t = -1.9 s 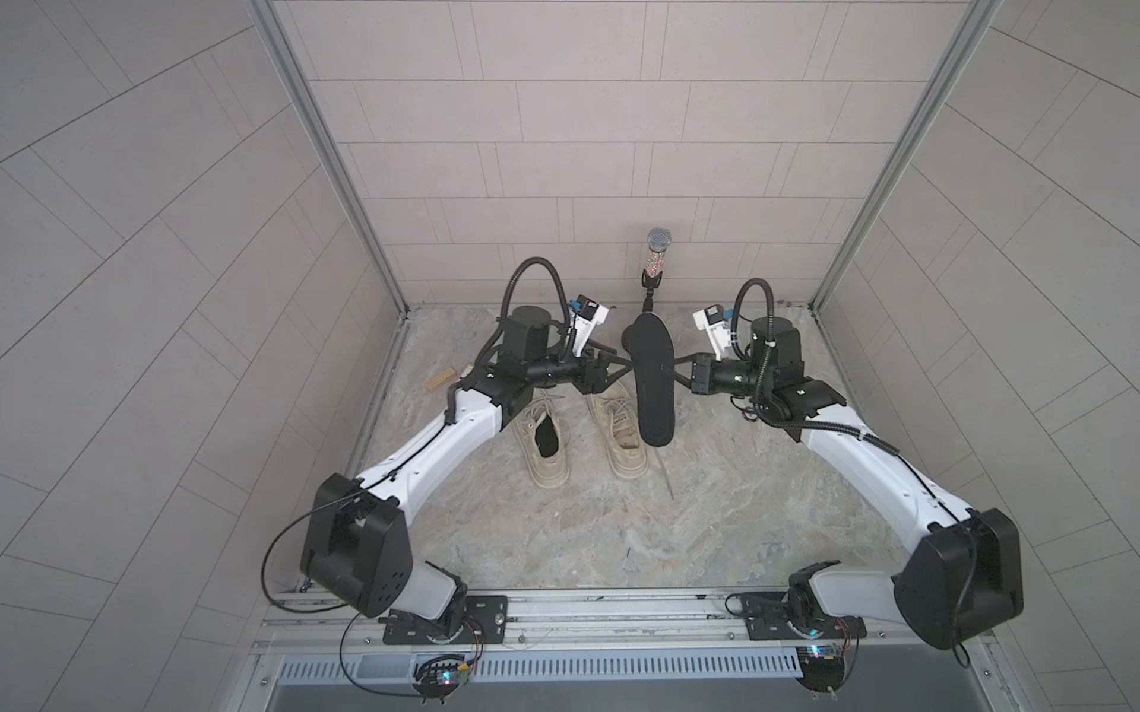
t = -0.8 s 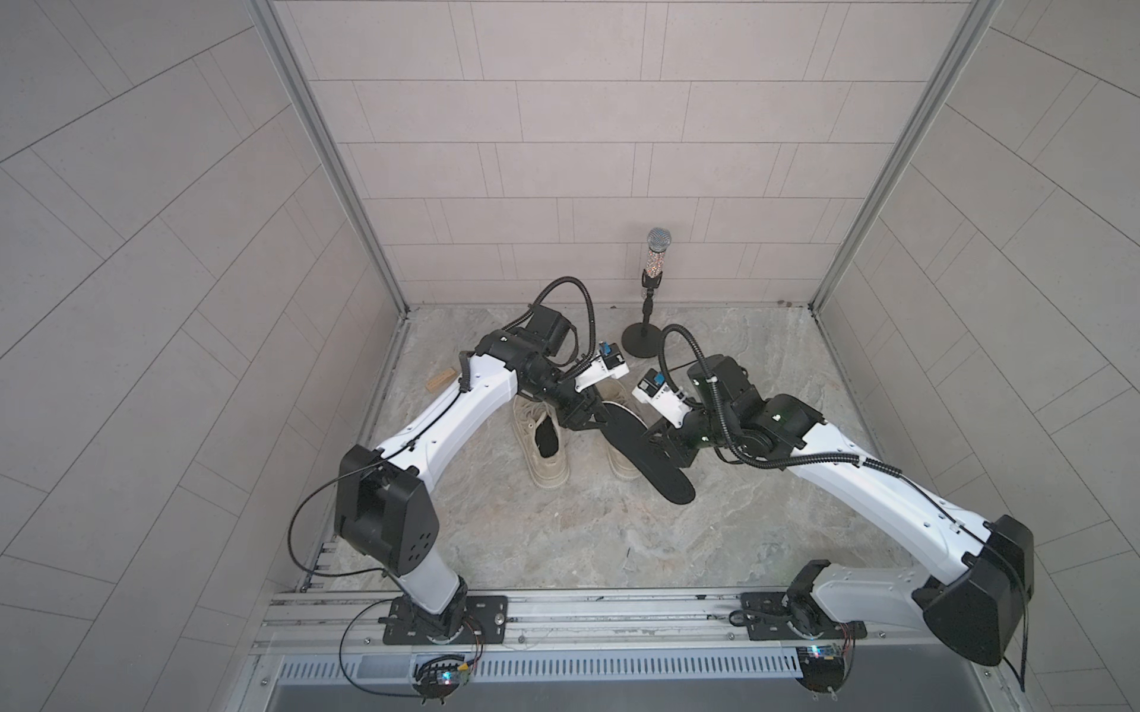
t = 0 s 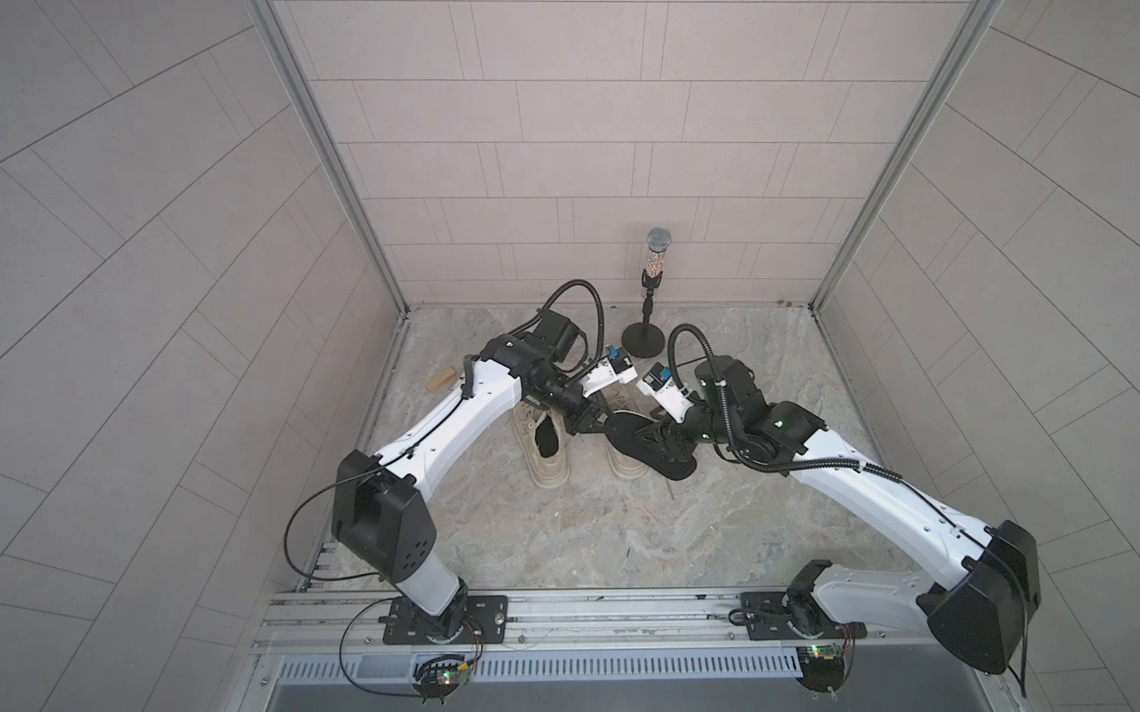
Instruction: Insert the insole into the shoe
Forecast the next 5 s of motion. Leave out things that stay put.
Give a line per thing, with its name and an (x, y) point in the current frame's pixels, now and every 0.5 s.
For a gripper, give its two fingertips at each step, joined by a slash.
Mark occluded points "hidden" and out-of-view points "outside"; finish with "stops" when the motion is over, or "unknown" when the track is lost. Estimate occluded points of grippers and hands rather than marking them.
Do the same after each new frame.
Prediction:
black insole: (648, 443) (637, 438) (635, 437) (641, 438) (648, 438) (613, 470) (613, 470) (609, 465) (622, 456) (620, 452) (616, 448)
left gripper: (613, 417)/(606, 429) (609, 408)/(602, 419) (607, 405)/(600, 417) (606, 406)/(599, 418) (607, 397)/(600, 408) (611, 392)/(607, 397) (577, 376)/(572, 386) (571, 379)/(566, 388) (572, 398)/(565, 405) (570, 404)/(562, 416) (571, 406)/(563, 422)
right gripper: (648, 433)/(659, 447) (634, 448)/(648, 465) (634, 456)/(649, 473) (647, 454)/(660, 470) (661, 449)/(672, 463) (661, 457)/(666, 465) (637, 476)/(644, 487) (625, 470)/(636, 487) (643, 465)/(653, 479) (647, 461)/(657, 473) (643, 454)/(654, 467)

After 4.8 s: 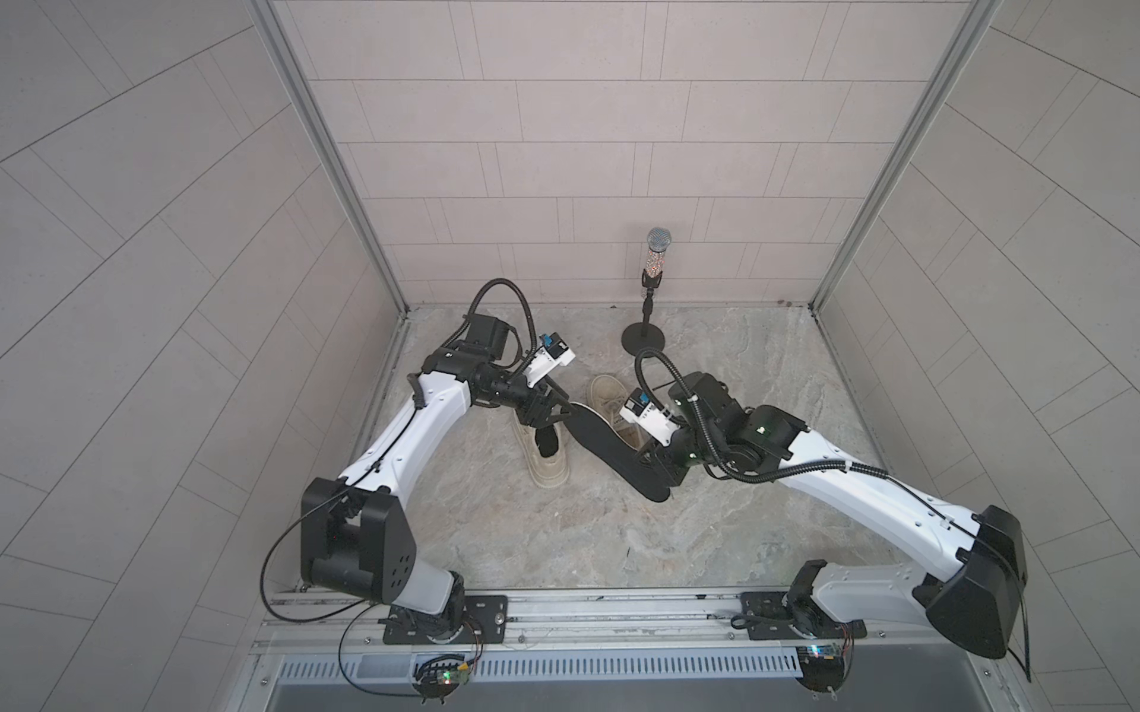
black insole: (615, 450) (618, 445) (621, 441) (618, 444) (620, 447) (618, 443) (616, 444) (613, 445) (620, 450) (664, 465) (707, 457)
left gripper: (568, 404)/(559, 420) (575, 410)/(567, 424) (583, 415)/(575, 428) (584, 413)/(577, 426) (588, 409)/(581, 424) (591, 409)/(584, 422) (591, 410)/(583, 423) (590, 411)/(582, 424) (588, 404)/(581, 417) (591, 386)/(586, 393) (627, 425)/(613, 433)
right gripper: (645, 457)/(655, 470) (642, 449)/(652, 463) (638, 441)/(649, 455) (635, 448)/(646, 462) (621, 458)/(638, 475) (592, 461)/(625, 492) (595, 459)/(625, 491) (600, 459)/(627, 490) (609, 452)/(636, 481) (650, 454)/(657, 463) (693, 441)/(698, 450)

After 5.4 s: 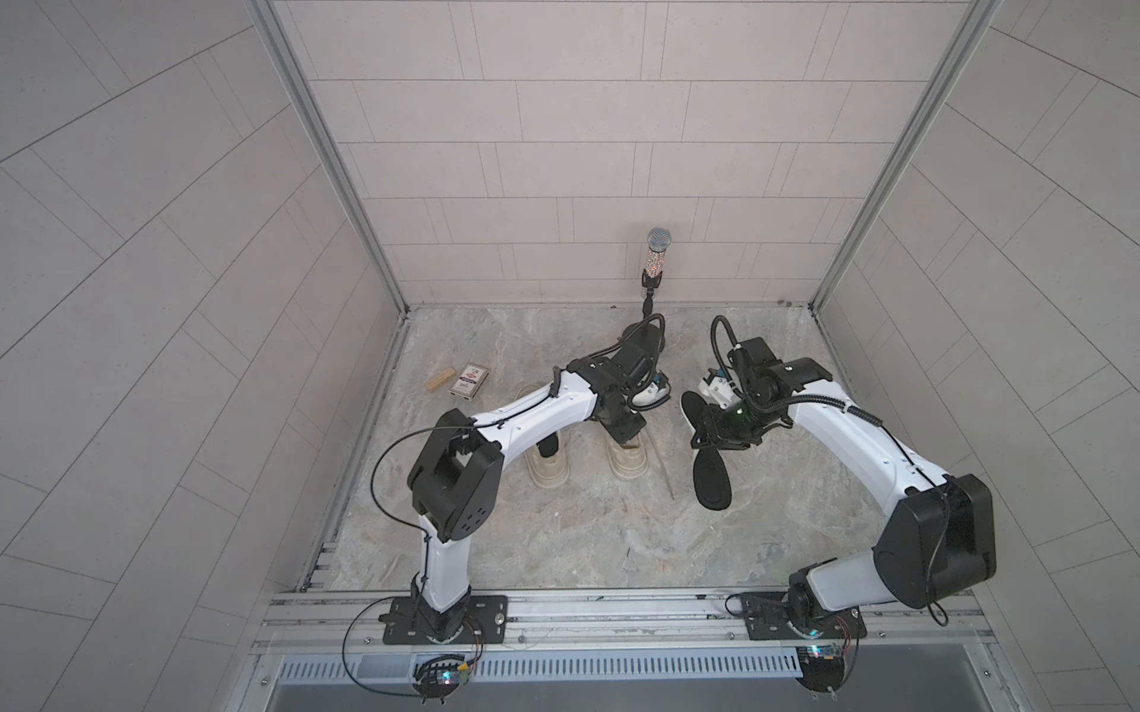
black insole: (707, 454) (707, 450) (703, 461) (697, 469) (698, 468) (700, 463) (703, 466) (698, 473) (679, 479) (683, 483) (696, 484)
beige lace-up shoe: (618, 429) (622, 429) (621, 429) (620, 429) (620, 429) (620, 424) (617, 418) (618, 422) (630, 430) (641, 442) (649, 453)
left gripper: (636, 436)/(623, 443) (638, 441)/(623, 450) (629, 423)/(616, 429) (625, 415)/(613, 421) (632, 430)/(620, 437) (636, 433)/(623, 440) (629, 422)/(617, 429) (626, 413)/(613, 420) (633, 411)/(624, 418) (641, 424)/(632, 431) (650, 431)/(641, 438)
right gripper: (693, 438)/(698, 447) (693, 436)/(698, 445) (687, 447)/(694, 456) (681, 456)/(688, 465) (682, 454)/(689, 463) (684, 448)/(691, 457) (687, 452)/(694, 461) (681, 460)/(689, 468) (662, 466)/(673, 473) (668, 472)/(678, 479) (682, 475)/(693, 478)

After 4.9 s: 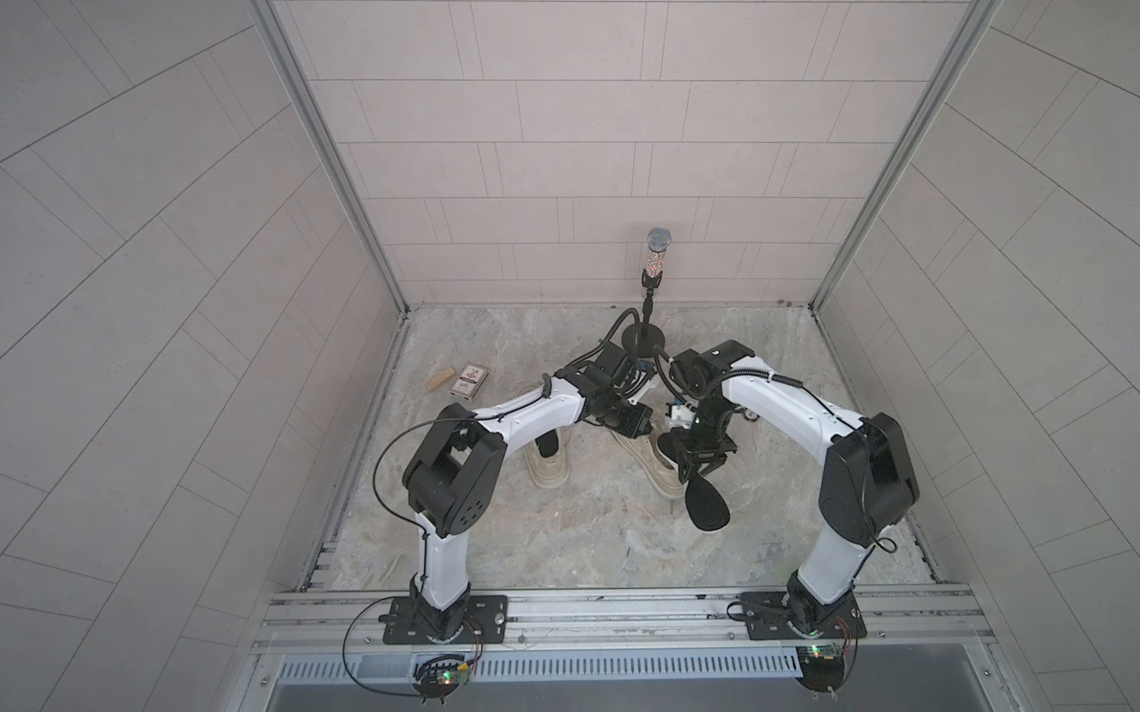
black insole: (695, 484) (703, 483) (711, 482) (712, 480) (708, 477) (705, 472) (702, 473) (697, 472) (690, 469) (682, 465) (680, 459)
right gripper: (680, 475)/(691, 479) (689, 473)/(700, 477) (697, 471)/(707, 475) (698, 471)/(708, 474) (694, 472)/(705, 474) (691, 467)/(702, 469) (690, 469)/(700, 471) (682, 467)/(692, 470) (675, 463)/(686, 467) (669, 458)/(679, 461) (667, 453)/(678, 457)

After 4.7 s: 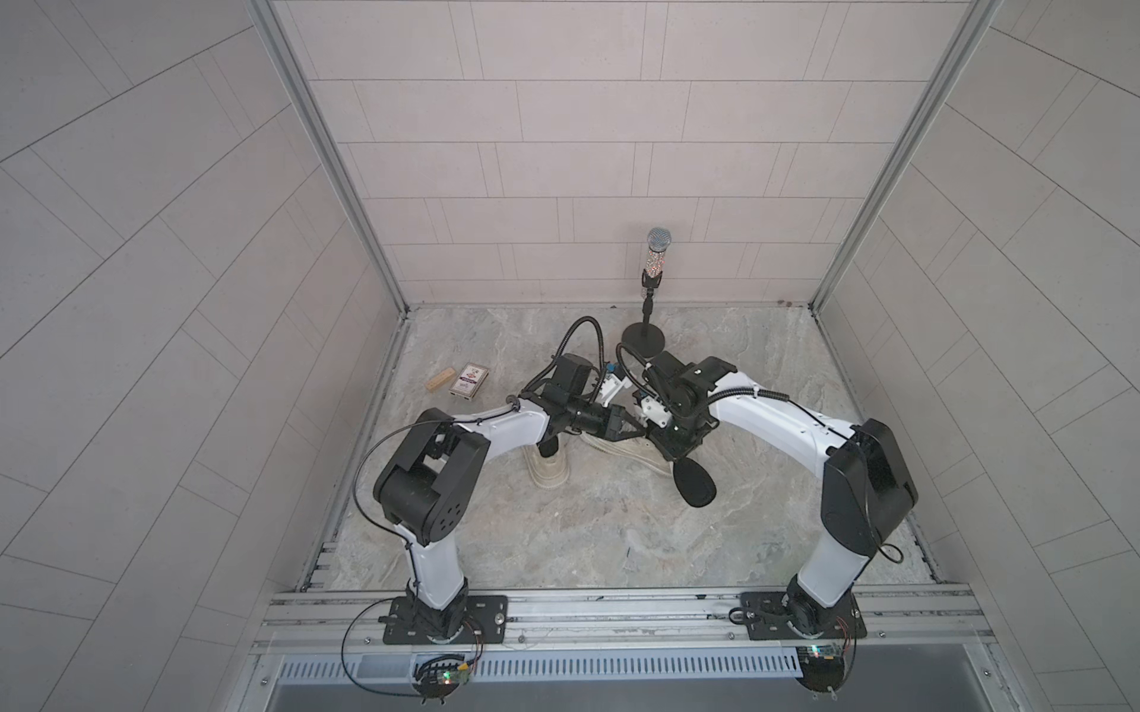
black insole: (679, 463) (680, 457) (688, 456) (696, 480) (693, 491) (680, 493) (668, 498) (657, 482) (656, 469) stops
beige lace-up shoe: (625, 447) (627, 457) (628, 465) (634, 461) (641, 475) (639, 473) (636, 475) (641, 472) (641, 465) (639, 467) (644, 475)
left gripper: (647, 431)/(641, 436) (641, 440)/(635, 446) (635, 444)/(630, 451) (637, 441)/(631, 448) (638, 450)/(632, 457) stops
right gripper: (666, 456)/(677, 459) (668, 451)/(678, 456) (674, 453)/(684, 461) (678, 474)/(690, 483) (673, 486)/(686, 493) (661, 486)/(672, 493) (648, 488)/(659, 495) (639, 473)/(649, 478) (635, 456)/(645, 464) (644, 455)/(654, 462) (660, 461)/(668, 468)

